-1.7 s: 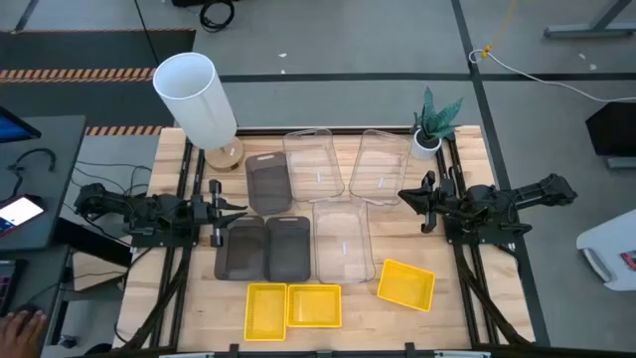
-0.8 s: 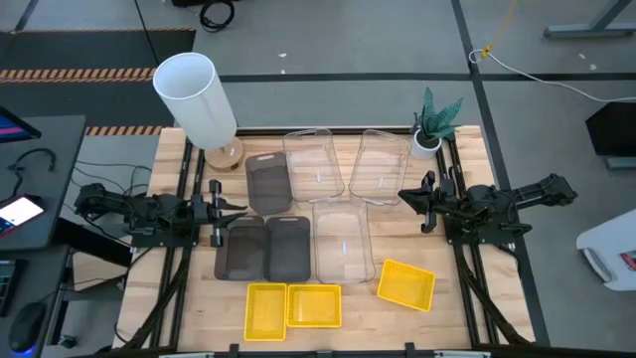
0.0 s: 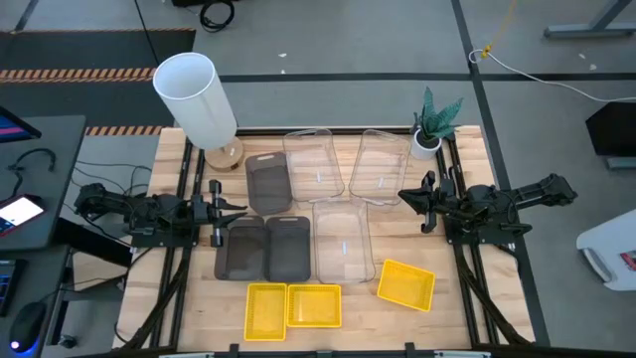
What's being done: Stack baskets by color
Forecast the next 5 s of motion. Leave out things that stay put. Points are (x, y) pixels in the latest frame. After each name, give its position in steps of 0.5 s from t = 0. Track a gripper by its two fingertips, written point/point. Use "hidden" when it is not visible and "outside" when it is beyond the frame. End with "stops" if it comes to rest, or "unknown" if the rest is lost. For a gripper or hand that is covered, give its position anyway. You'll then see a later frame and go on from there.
robot's left gripper: (247, 209)/(247, 213) (247, 209)/(247, 213) (247, 209)/(247, 213) (247, 218)/(246, 220) (247, 242)/(245, 244) (244, 257)/(244, 259) (238, 273)/(238, 276) (237, 279)/(237, 283) (238, 273)/(239, 289) (237, 277)/(237, 288) (232, 285)/(232, 285)

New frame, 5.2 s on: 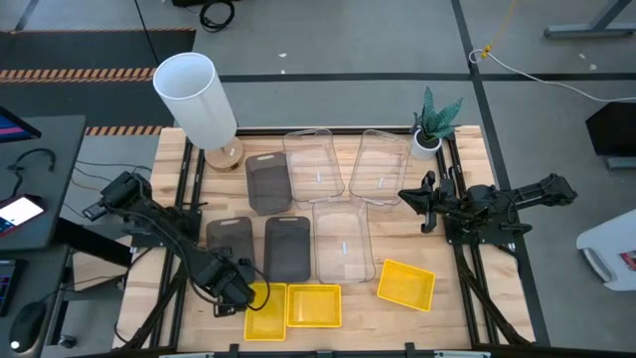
dark gray basket: (231, 250) (235, 239) (264, 233) (273, 239) (281, 246) stops
robot's left gripper: (229, 286)/(229, 286) (232, 278)/(233, 278) (263, 272)/(263, 272) (283, 280)/(283, 280) (279, 282)/(279, 284) (274, 268)/(274, 280) (274, 233)/(275, 241) (276, 205)/(277, 213) (278, 200)/(280, 207) (272, 201)/(274, 212) (271, 206)/(272, 207)

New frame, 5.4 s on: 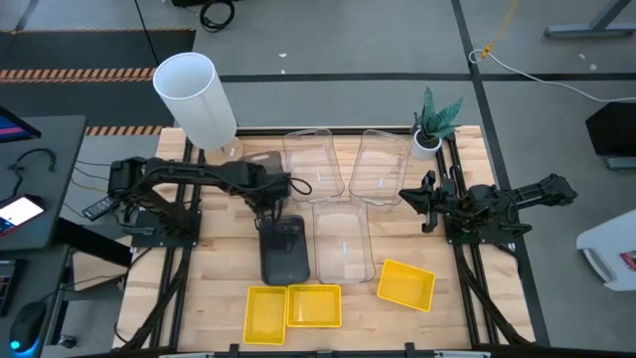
dark gray basket: (284, 250) (284, 250) (284, 250) (284, 250) (284, 250) (278, 244) (272, 238) stops
dark gray basket: (284, 251) (284, 251) (284, 251) (284, 251) (284, 251) (278, 245) (272, 239) stops
dark gray basket: (263, 183) (268, 198) (273, 214) (277, 233) (280, 243) (277, 241) (272, 237) stops
robot's left gripper: (268, 204)/(268, 204) (267, 202)/(267, 202) (273, 226)/(273, 226) (267, 260)/(267, 260) (278, 268)/(278, 268) (278, 272)/(278, 272) (271, 270)/(271, 273) (270, 260)/(270, 272) (261, 260)/(259, 268) (245, 291)/(245, 300) (243, 296)/(239, 304)

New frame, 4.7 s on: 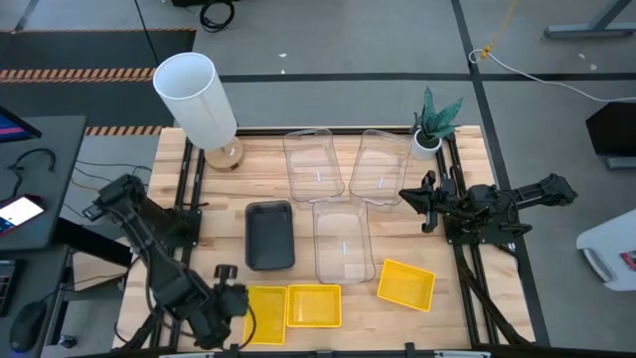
robot's left gripper: (238, 305)/(237, 315) (243, 284)/(238, 291) (234, 297)/(228, 302) (226, 307)/(218, 313) (228, 313)/(218, 318) (245, 316)/(237, 323) (250, 317)/(242, 321) (252, 315)/(242, 319) (250, 315)/(246, 316) (244, 329)/(244, 329) (260, 348)/(260, 348)

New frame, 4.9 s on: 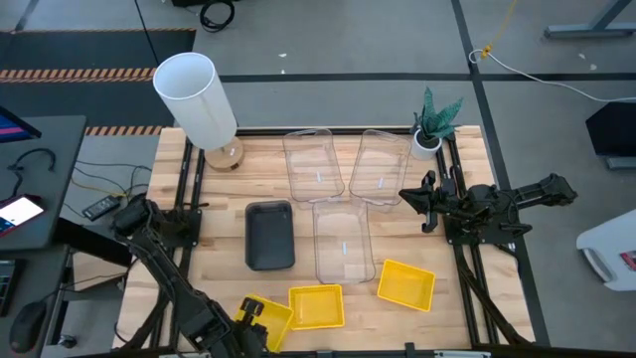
yellow basket: (262, 322) (286, 317) (303, 303) (293, 305) (280, 305) stops
yellow basket: (316, 306) (316, 306) (316, 306) (299, 308) (280, 307) stops
robot's left gripper: (255, 345)/(255, 345) (285, 342)/(285, 342) (313, 327)/(313, 327) (300, 327)/(300, 327) (280, 323)/(280, 328) (282, 315)/(281, 332) (299, 289)/(296, 299) (311, 284)/(309, 292) (326, 272)/(326, 281) (342, 275)/(342, 296) (348, 275)/(348, 295)
robot's right gripper: (399, 193)/(399, 191) (399, 193)/(399, 191) (399, 193)/(399, 191) (399, 193)/(399, 191) (399, 193)/(399, 191) (399, 193)/(399, 191) (400, 192)/(400, 191) (401, 192)/(401, 190) (398, 207)/(397, 205) stops

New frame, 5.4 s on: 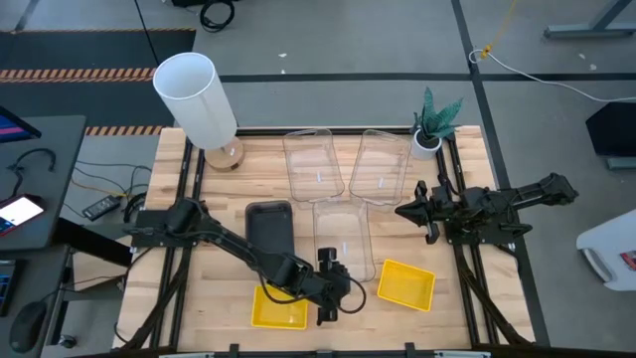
clear plastic basket: (343, 241) (343, 241) (343, 241) (342, 240) (341, 240) (340, 239) (339, 230) (333, 210) (327, 191) (325, 166) (319, 149)
robot's left gripper: (348, 275)/(349, 291) (344, 274)/(345, 287) (338, 275)/(338, 285) (336, 282)/(336, 283) (335, 286)/(335, 287) (334, 282)/(334, 282) (332, 284)/(332, 284) (325, 270)/(325, 271) (317, 247)/(317, 247) (315, 210)/(315, 210) (312, 191)/(312, 191)

